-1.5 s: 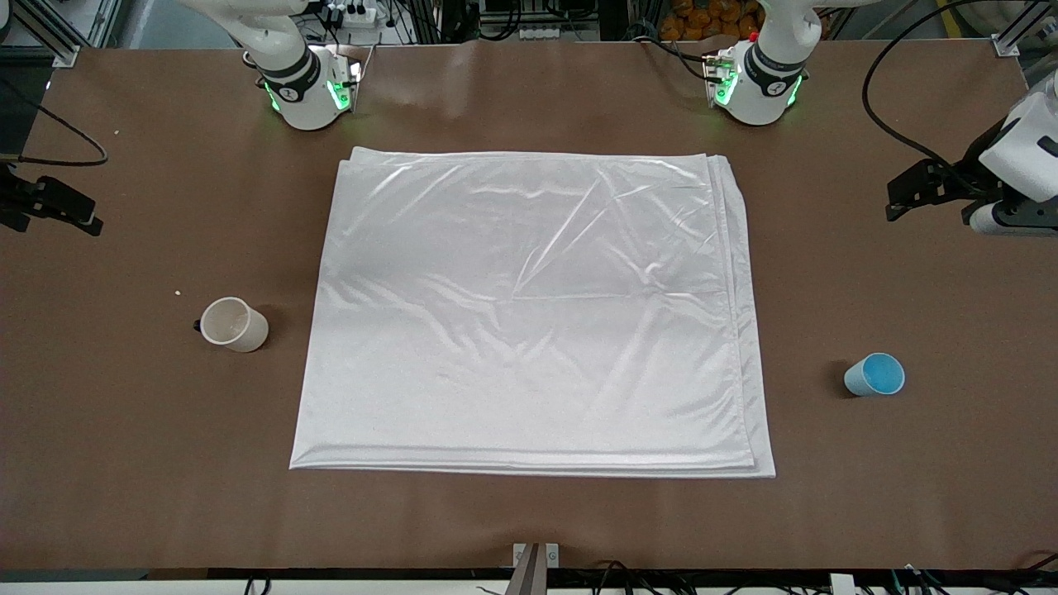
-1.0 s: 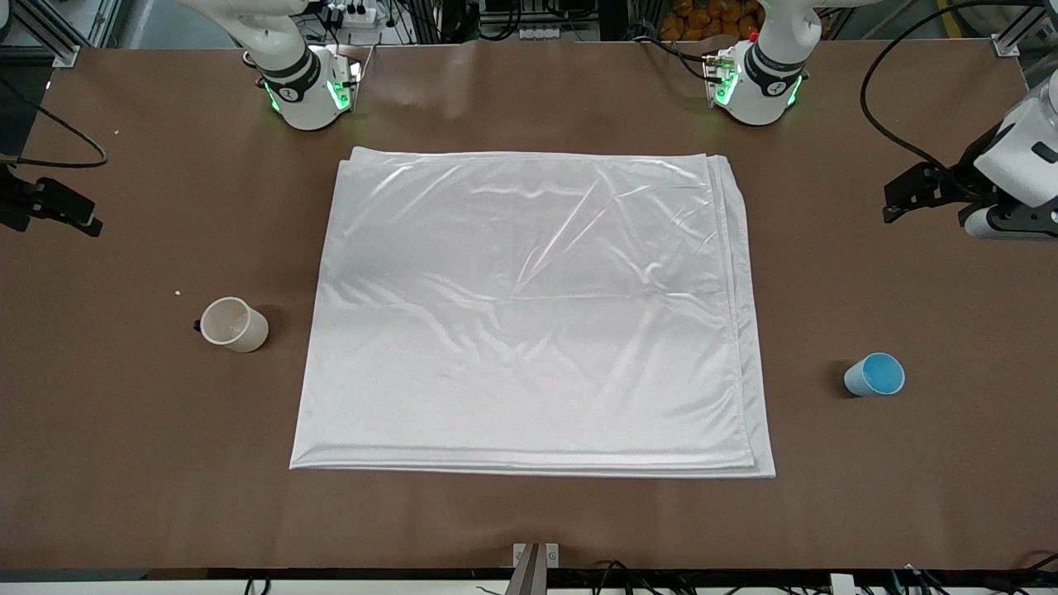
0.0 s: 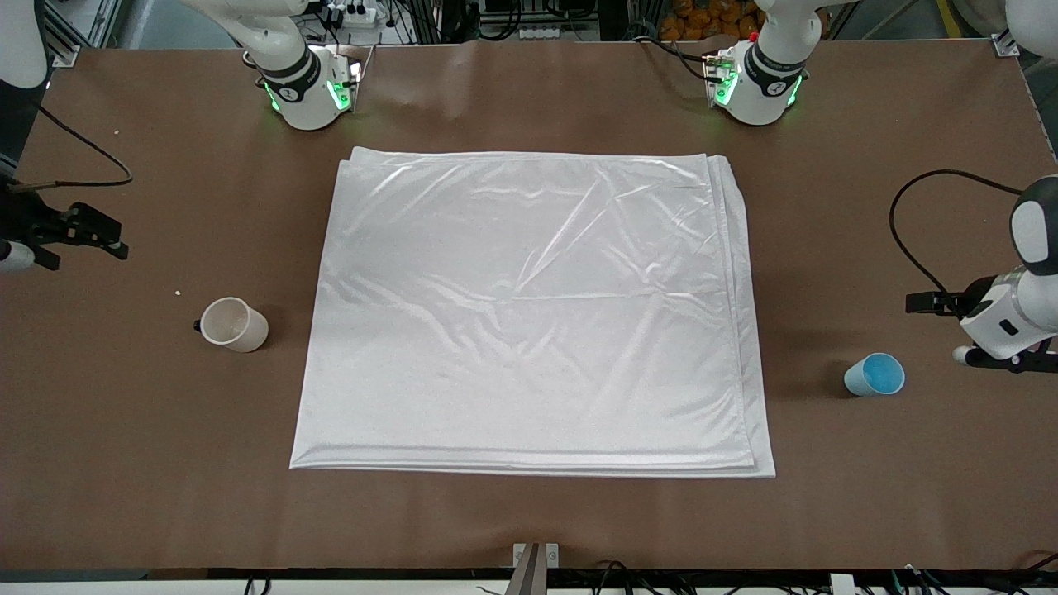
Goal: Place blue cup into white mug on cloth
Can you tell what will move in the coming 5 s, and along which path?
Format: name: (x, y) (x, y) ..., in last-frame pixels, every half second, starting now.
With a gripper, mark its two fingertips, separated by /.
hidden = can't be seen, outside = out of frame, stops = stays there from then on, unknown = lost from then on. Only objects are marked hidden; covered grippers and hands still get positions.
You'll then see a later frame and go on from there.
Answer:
white mug: (233, 324) (233, 324) (233, 324) (233, 324) (233, 324) (233, 324) (233, 324) (233, 324) (238, 323) (251, 321) (305, 312)
blue cup: (875, 375) (875, 375) (875, 375) (875, 375) (875, 375) (876, 375) (878, 377) (885, 381) (893, 380) (896, 375) (879, 375)
robot's left gripper: (910, 309)/(966, 312) (886, 350)/(938, 355) (881, 369)/(932, 373) (874, 376)/(923, 380) (873, 377)/(912, 381) (886, 380)/(889, 380) (888, 381)/(891, 382) (900, 387)/(903, 387) (908, 389)/(911, 389) (917, 382)/(920, 383) (901, 377)/(904, 378)
robot's right gripper: (61, 264)/(124, 254) (96, 285)/(151, 256) (131, 318)/(165, 275) (158, 339)/(179, 294) (174, 341)/(191, 297) (183, 342)/(196, 300) (191, 349)/(200, 308) (199, 344)/(206, 307) (202, 333)/(203, 325) (199, 335)/(201, 326) (272, 322)/(274, 313)

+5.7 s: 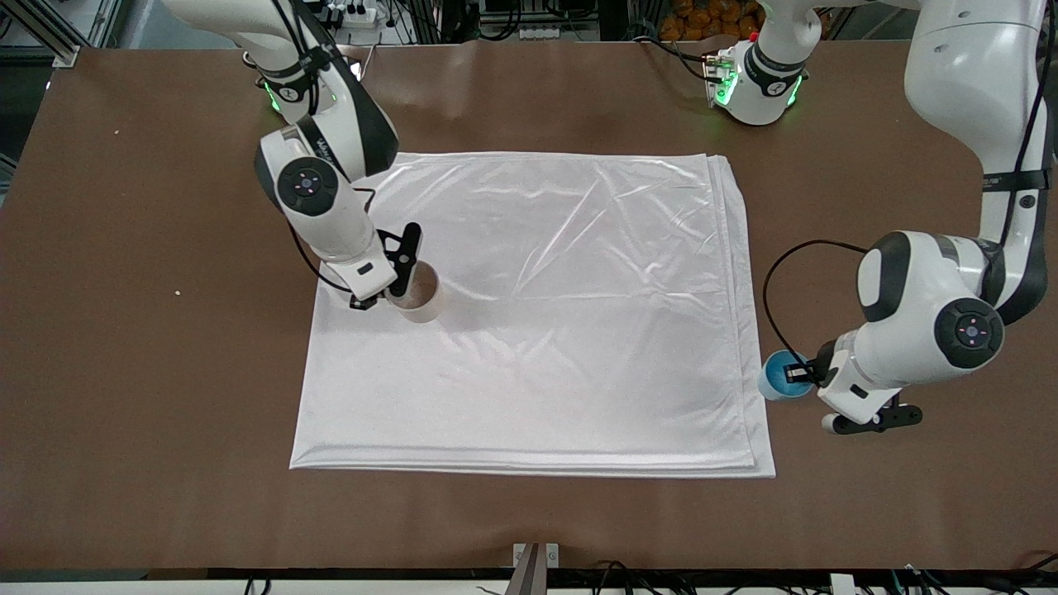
white mug: (415, 293) (481, 297) (512, 304) stops
blue cup: (785, 375) (727, 364) (681, 350) (641, 332) (598, 311) (557, 293) (522, 288) (514, 294) stops
robot's left gripper: (796, 377)/(799, 377) (738, 364)/(741, 363) (693, 349)/(696, 348) (654, 332)/(657, 331) (616, 311)/(619, 310) (574, 292)/(577, 291) (539, 284)/(541, 283) (529, 289)/(532, 289) (529, 296)/(532, 295) (512, 298)/(544, 292) (559, 342)/(604, 329)
robot's right gripper: (379, 294)/(382, 285) (444, 295)/(447, 287) (476, 302)/(479, 294) (482, 303)/(484, 294) (479, 313)/(487, 287) (415, 298)/(437, 253) (312, 262)/(350, 216) (226, 232)/(275, 189) (160, 241)/(218, 204) (136, 241)/(200, 212) (101, 234)/(169, 225)

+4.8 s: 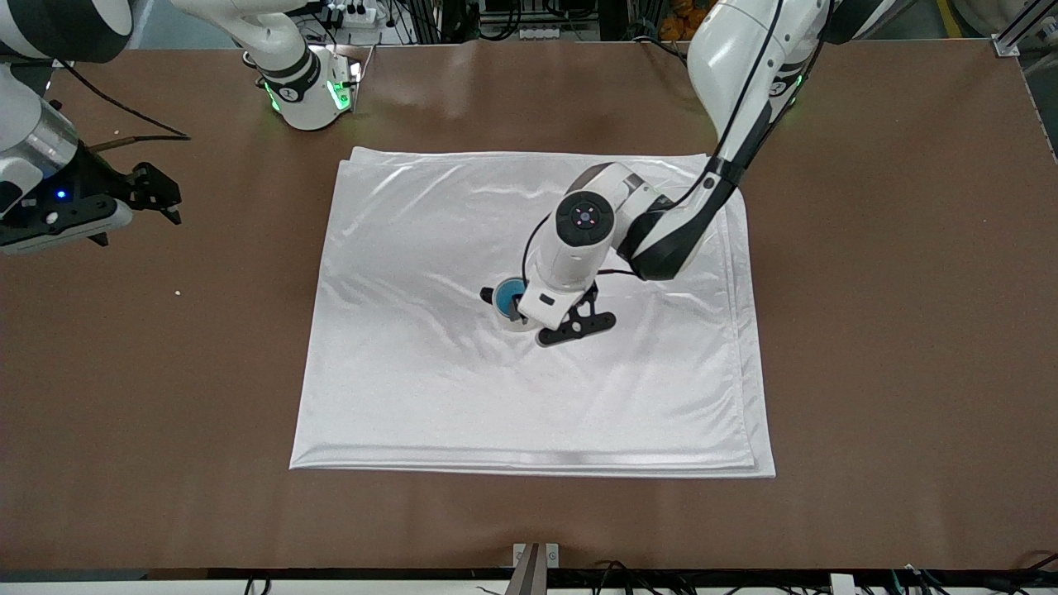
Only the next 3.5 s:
robot's left gripper: (523, 319)/(568, 307) (622, 365)/(669, 349) (736, 363)/(788, 354) (805, 334)/(859, 331) (817, 293)/(874, 291) (831, 258)/(890, 254) (863, 239)/(927, 236) (894, 235)/(964, 233)
robot's right gripper: (109, 239)/(175, 219) (96, 233)/(162, 234) (75, 235)/(140, 240) stops

